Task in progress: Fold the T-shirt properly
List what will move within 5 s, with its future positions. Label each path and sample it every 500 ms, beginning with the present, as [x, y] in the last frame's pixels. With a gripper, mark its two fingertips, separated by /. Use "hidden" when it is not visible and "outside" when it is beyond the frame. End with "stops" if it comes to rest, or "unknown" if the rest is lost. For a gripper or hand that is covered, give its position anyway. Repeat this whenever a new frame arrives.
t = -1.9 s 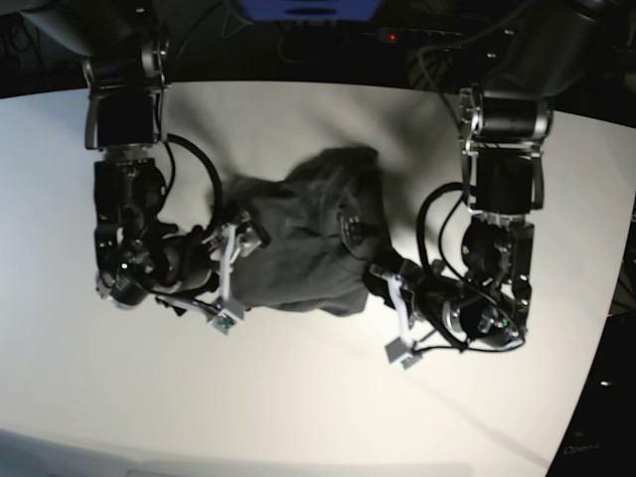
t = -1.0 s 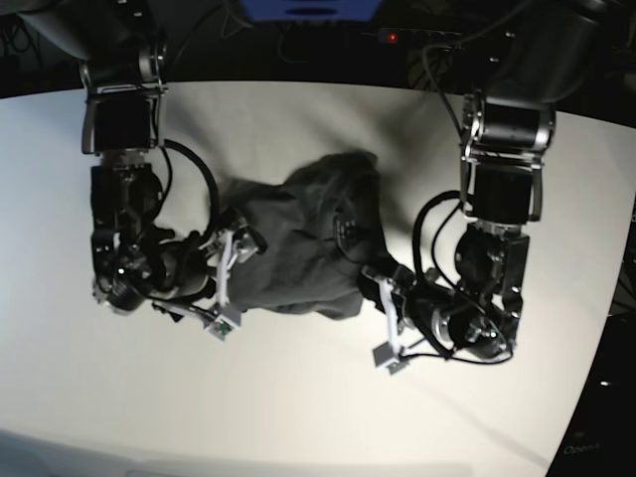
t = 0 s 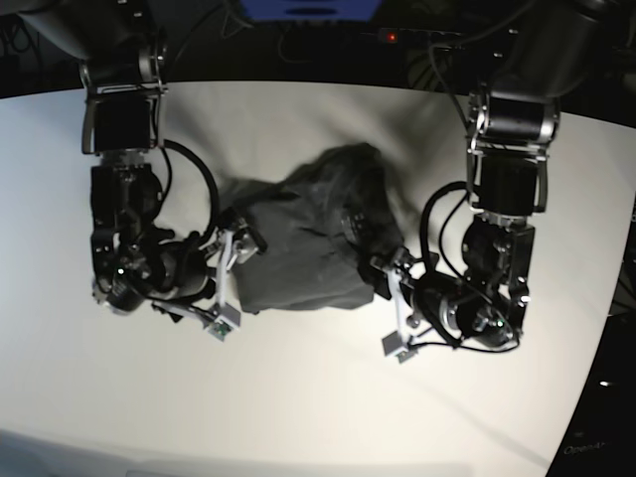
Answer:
robot's left gripper: [383, 279]/[366, 265] [383, 291]/[365, 277] [378, 283]/[361, 266] [382, 282]/[364, 265] [374, 270]/[372, 268] [374, 273]/[373, 271] [374, 297]/[372, 295] [384, 307]/[367, 287] [379, 274]/[363, 255] [374, 269]/[368, 262] [372, 280]/[371, 277]

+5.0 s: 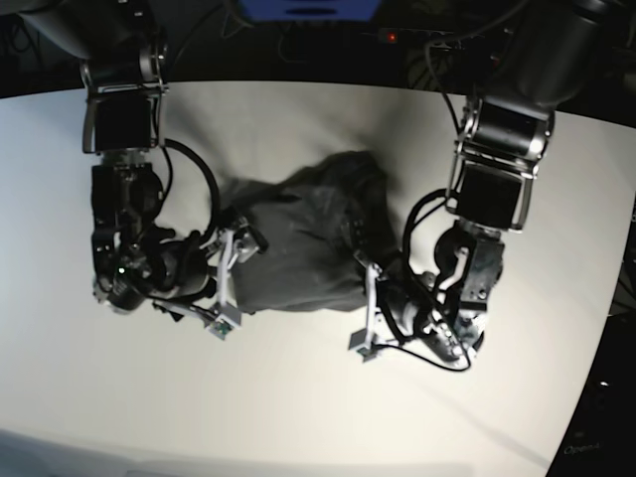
dark grey T-shirt: [313, 241] [313, 253] [311, 260] [310, 260] [314, 260] [317, 259] [319, 259] [333, 274] stops
robot's left gripper: [372, 280]/[371, 277] [373, 316]/[371, 313] [363, 327]/[360, 325] [370, 314]/[368, 312] [370, 305]/[367, 303] [370, 315]/[367, 313] [372, 315]/[370, 313] [388, 341]/[386, 339] [386, 339]/[382, 335] [400, 341]/[380, 321] [429, 286]/[407, 268]
robot's right gripper: [263, 243]/[220, 279] [263, 244]/[220, 280] [263, 245]/[219, 280] [256, 244]/[213, 280] [250, 267]/[225, 289] [248, 274]/[247, 275] [284, 248]/[283, 249] [292, 241]/[291, 242] [292, 241]/[291, 242] [293, 242]/[292, 242] [256, 257]/[255, 258]

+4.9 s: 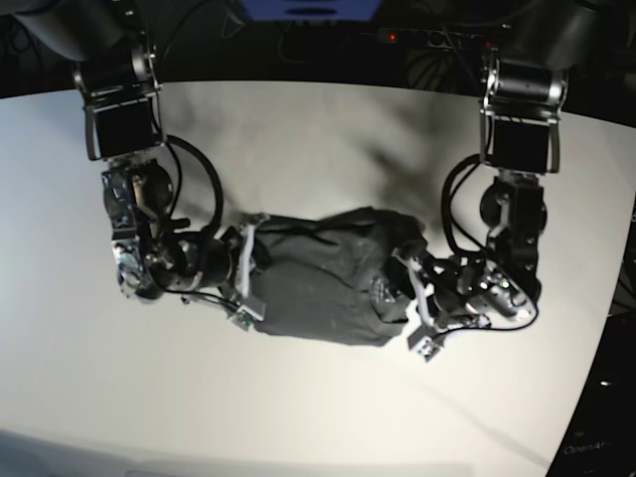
dark grey T-shirt: [337, 279] [331, 270] [331, 270] [331, 270] [331, 270] [318, 288] [315, 301] stops
robot's left gripper: [417, 302]/[396, 284] [419, 218]/[397, 200] [451, 213]/[429, 197] [423, 215]/[403, 192] [406, 216]/[386, 195] [380, 256]/[366, 231] [384, 279]/[382, 270] [382, 305]/[379, 297] [391, 295]/[382, 260] [384, 285]/[382, 279] [379, 256]/[379, 253]
robot's right gripper: [267, 257]/[266, 258] [238, 302]/[237, 303] [297, 318]/[297, 320] [253, 337]/[252, 338] [146, 353]/[145, 353] [115, 329]/[114, 330] [121, 330]/[120, 330] [125, 312]/[124, 312] [125, 306]/[124, 306] stops

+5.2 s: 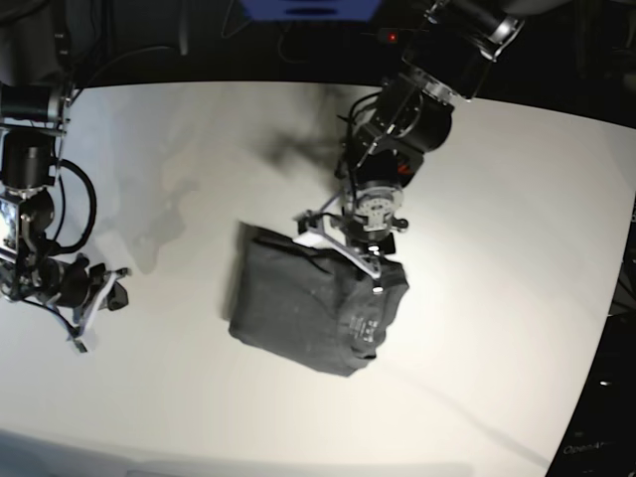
dark grey T-shirt: [316, 304] [316, 304] [317, 306] [317, 306] [316, 305] [301, 302] [263, 290] [246, 265] [238, 250] stops
robot's left gripper: [365, 253]/[365, 250] [353, 253]/[353, 250] [371, 265]/[370, 262] [370, 259]/[369, 256] [370, 259]/[370, 257] [377, 290]/[376, 287] [339, 309]/[338, 307] [315, 315]/[314, 313] [298, 315]/[297, 312] [308, 346]/[306, 344] [310, 356]/[308, 354]
robot's right gripper: [126, 303]/[125, 303] [126, 303]/[125, 303] [168, 319]/[167, 319] [221, 338]/[221, 339] [262, 336]/[261, 337] [235, 306]/[234, 307] [190, 268]/[189, 268] [182, 228]/[180, 229] [196, 208]/[195, 209] [213, 201]/[211, 202] [184, 226]/[182, 227]

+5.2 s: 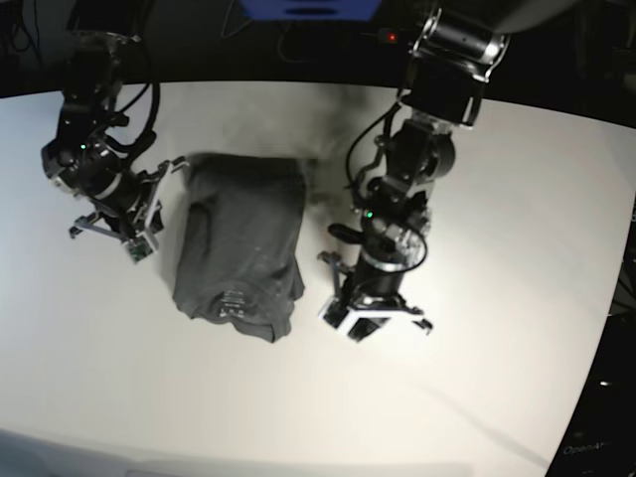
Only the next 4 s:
robot's left gripper: [355, 333]/[353, 331] [446, 229]/[443, 228] [447, 177]/[445, 175] [519, 137]/[516, 136] [485, 64]/[482, 63] [452, 32]/[450, 31] [438, 20]/[436, 19] [427, 35]/[425, 34] [428, 50]/[425, 49]
robot's right gripper: [159, 225]/[158, 226] [154, 217]/[152, 218] [115, 155]/[114, 156] [74, 64]/[73, 65] outside outside [199, 7]/[198, 7] [182, 18]/[181, 17] [171, 24]/[170, 24]

